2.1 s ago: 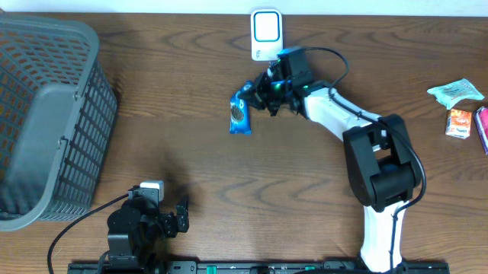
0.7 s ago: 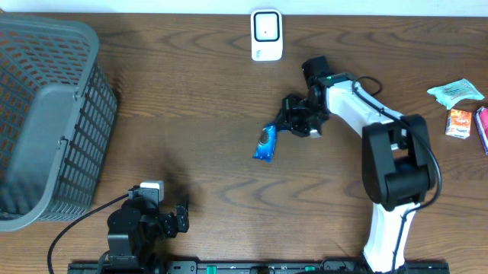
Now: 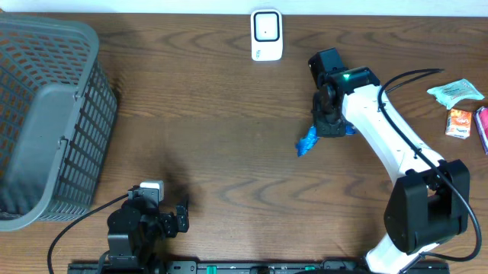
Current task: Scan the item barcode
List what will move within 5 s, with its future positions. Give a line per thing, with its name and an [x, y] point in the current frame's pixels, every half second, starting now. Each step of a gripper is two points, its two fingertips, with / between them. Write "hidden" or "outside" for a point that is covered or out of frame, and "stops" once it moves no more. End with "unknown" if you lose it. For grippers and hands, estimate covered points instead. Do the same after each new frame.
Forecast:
blue Oreo packet: [323, 134] [345, 140] [305, 132] [264, 125] [264, 125] [263, 117] [260, 74] [263, 22] [295, 19] [357, 35] [405, 62]
robot's right gripper: [325, 125]/[325, 125] [352, 131]/[352, 131] [290, 91]/[290, 91] [257, 115]/[285, 133] [257, 108]/[282, 125] [265, 120]/[266, 120] [260, 55]/[260, 55] [279, 5]/[279, 5] [276, 9]/[276, 9] [358, 8]/[358, 8] [469, 64]/[470, 65]

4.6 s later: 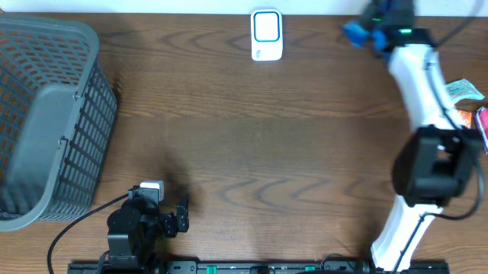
blue Oreo packet: [369, 38] [414, 68] [459, 99] [468, 105] stops
light teal wipes packet: [455, 92] [452, 88] [450, 84] stops
robot's right gripper: [388, 15]/[388, 15] [476, 69]/outside [461, 80]/outside [431, 82]/[473, 107] [379, 156]/[418, 175] [365, 161]/[406, 175] [356, 165]/[395, 172] [352, 153]/[388, 157] stops

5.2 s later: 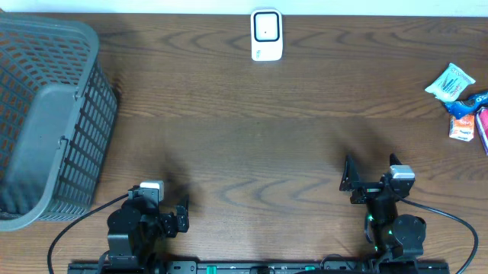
robot's left gripper: [151, 194]/[187, 197] [150, 194]/[186, 197] [146, 155]/[187, 167] [136, 143]/[181, 156] [126, 140]/[174, 152] [132, 141]/[177, 151] [139, 149]/[179, 155] [126, 157]/[165, 155] stops

